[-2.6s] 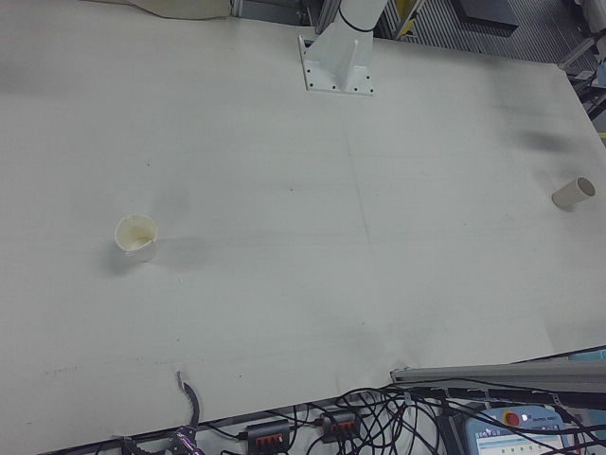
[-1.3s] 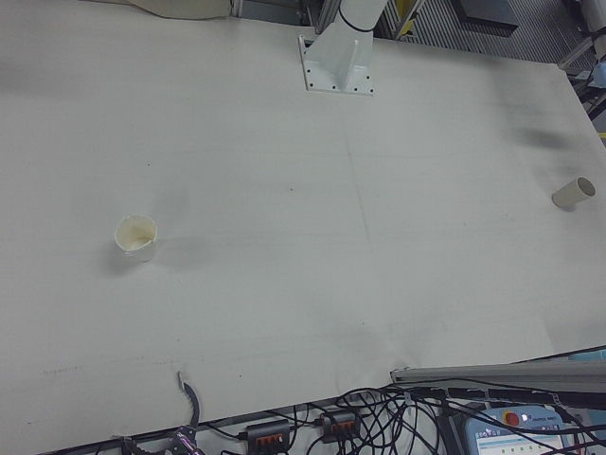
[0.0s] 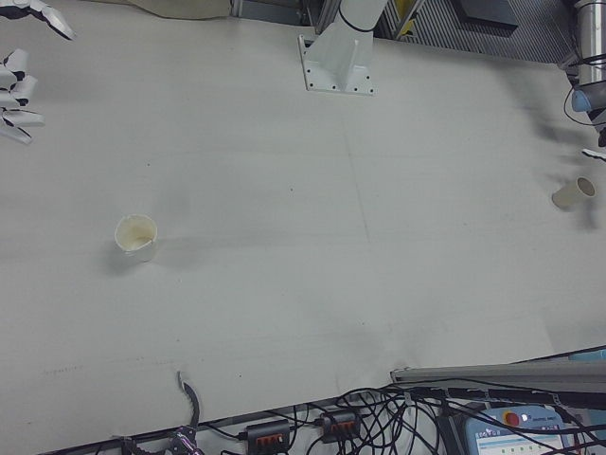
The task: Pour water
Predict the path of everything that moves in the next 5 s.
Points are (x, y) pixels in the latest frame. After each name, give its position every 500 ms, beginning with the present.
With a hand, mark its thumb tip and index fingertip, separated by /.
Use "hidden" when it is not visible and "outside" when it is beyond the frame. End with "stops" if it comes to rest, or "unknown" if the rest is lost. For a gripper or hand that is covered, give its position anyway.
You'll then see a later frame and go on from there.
left robot hand: (73, 39)/(24, 52) (78, 34)/(27, 54) (83, 34)/(31, 56) (87, 37)/(36, 57) (92, 38)/(43, 59) (96, 38)/(48, 61) (100, 39)/(51, 63) (100, 38)/(51, 65) (100, 36)/(50, 67) (98, 33)/(47, 68) (97, 29)/(44, 69)
right robot hand: (582, 152)/(604, 203) (582, 158)/(604, 212) (583, 162)/(604, 217) (582, 164)/(604, 219) (574, 169)/(604, 220) (568, 171)/(601, 221) (564, 171)/(597, 223) (559, 173)/(589, 223) (555, 173)/(582, 221) (555, 173)/(576, 210) (556, 173)/(570, 199)

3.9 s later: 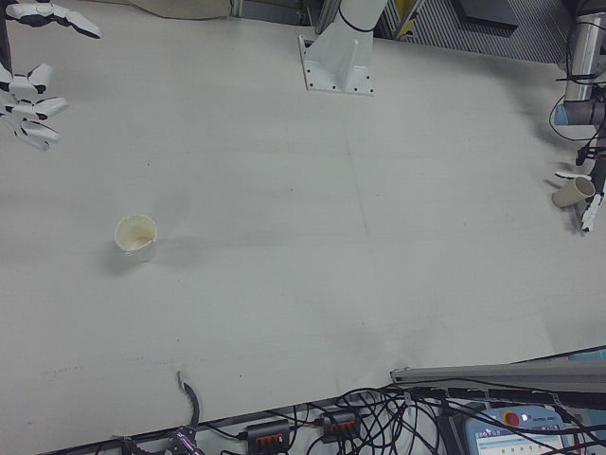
white paper cup: (136, 238) (136, 238) (136, 238) (136, 238) (136, 238) (144, 238) (151, 239) (159, 237) (166, 220) (172, 205) hidden
beige paper cup: (573, 192) (574, 191) (575, 189) (583, 192) (589, 191) (591, 190) (592, 188) (593, 187) (584, 186) (569, 183) (510, 170)
left robot hand: (100, 37)/(50, 66) (99, 34)/(48, 68) (97, 30)/(45, 69) (49, 103)/(16, 180) (31, 189)/(0, 265) (82, 202)/(58, 267) (133, 215)/(116, 268) (179, 225)/(168, 267) (183, 210)/(174, 251) (194, 192)/(188, 233) (265, 157)/(271, 201)
right robot hand: (555, 173)/(583, 224) (555, 173)/(577, 213) (556, 173)/(571, 202) (560, 189)/(577, 202) (569, 196)/(580, 202) (571, 194)/(583, 200) (574, 192)/(586, 198) (574, 190)/(587, 196) (563, 189)/(574, 196) (546, 187)/(556, 194) (489, 176)/(494, 183)

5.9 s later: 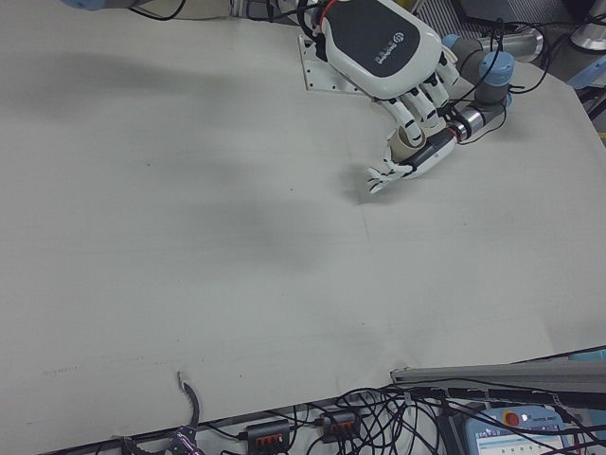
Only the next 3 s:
white paper cup: hidden hidden hidden (208, 161) (150, 196) (63, 247) (31, 253)
beige paper cup: (405, 146) hidden hidden (460, 174) (505, 179) (573, 186) (590, 197)
left robot hand: (390, 93)/(418, 142) (376, 125)/(402, 160) (346, 153)/(367, 178) (261, 166)/(261, 192) (176, 201)/(169, 227) (92, 246)/(83, 274) (70, 231)/(36, 293)
right robot hand: (387, 155)/(384, 162) (378, 152)/(371, 162) (381, 153)/(372, 165) (425, 167)/(425, 178) (484, 177)/(490, 188) (550, 184)/(561, 196) (571, 196)/(583, 209)

